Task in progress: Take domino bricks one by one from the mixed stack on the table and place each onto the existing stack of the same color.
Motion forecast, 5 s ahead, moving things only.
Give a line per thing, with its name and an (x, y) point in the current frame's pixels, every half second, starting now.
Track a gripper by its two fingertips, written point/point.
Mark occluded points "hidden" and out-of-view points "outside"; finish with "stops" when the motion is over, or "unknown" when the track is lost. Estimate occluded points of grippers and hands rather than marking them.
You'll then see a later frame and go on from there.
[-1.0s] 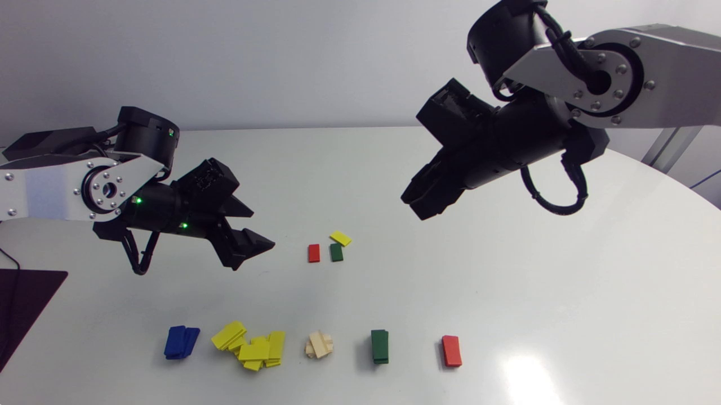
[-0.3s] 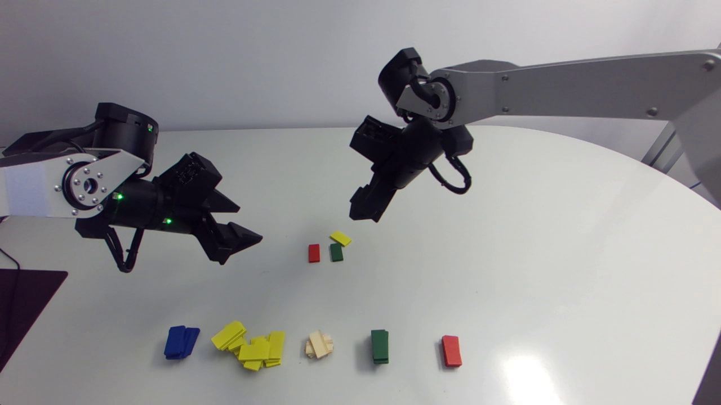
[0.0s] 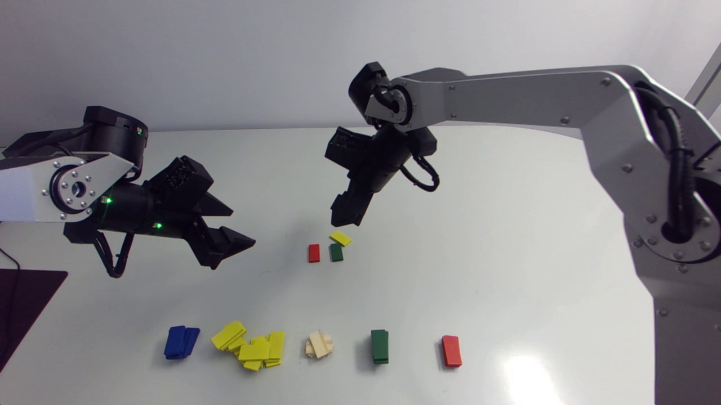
red domino brick: (314, 253) (314, 253) (314, 253) (314, 253) hidden hidden hidden hidden hidden (392, 293) (415, 315)
robot's left gripper: (232, 216)/(255, 250) (220, 223)/(242, 259) (217, 222)/(238, 258) (218, 222)/(239, 258) (218, 222)/(238, 258) (218, 222)/(238, 258) (217, 222)/(238, 258) (216, 222)/(236, 258) (219, 217)/(240, 256) (243, 223)/(261, 265) (258, 225)/(277, 267)
robot's right gripper: (332, 230)/(348, 200) (316, 258)/(320, 227) (310, 258)/(312, 228) (315, 272)/(319, 243) (314, 273)/(319, 244) (317, 281)/(320, 251) (318, 274)/(319, 258) (309, 274)/(312, 257) (335, 288)/(337, 267) (404, 311)/(406, 288) (446, 348)/(447, 321)

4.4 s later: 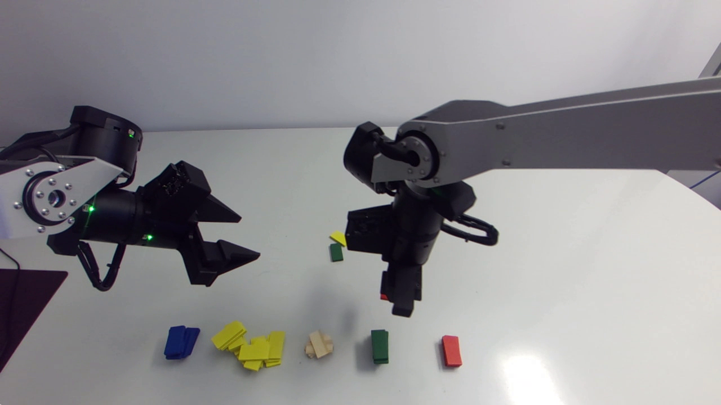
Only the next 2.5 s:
red domino brick: (388, 289) (411, 311) (433, 332) (449, 345) stops
robot's left gripper: (240, 223)/(259, 264) (255, 224)/(274, 266) (263, 228)/(282, 270) stops
robot's right gripper: (394, 303)/(396, 281) (440, 343)/(441, 318) (455, 369)/(455, 342) (458, 362)/(457, 335) (461, 364)/(459, 337) (462, 367)/(459, 341)

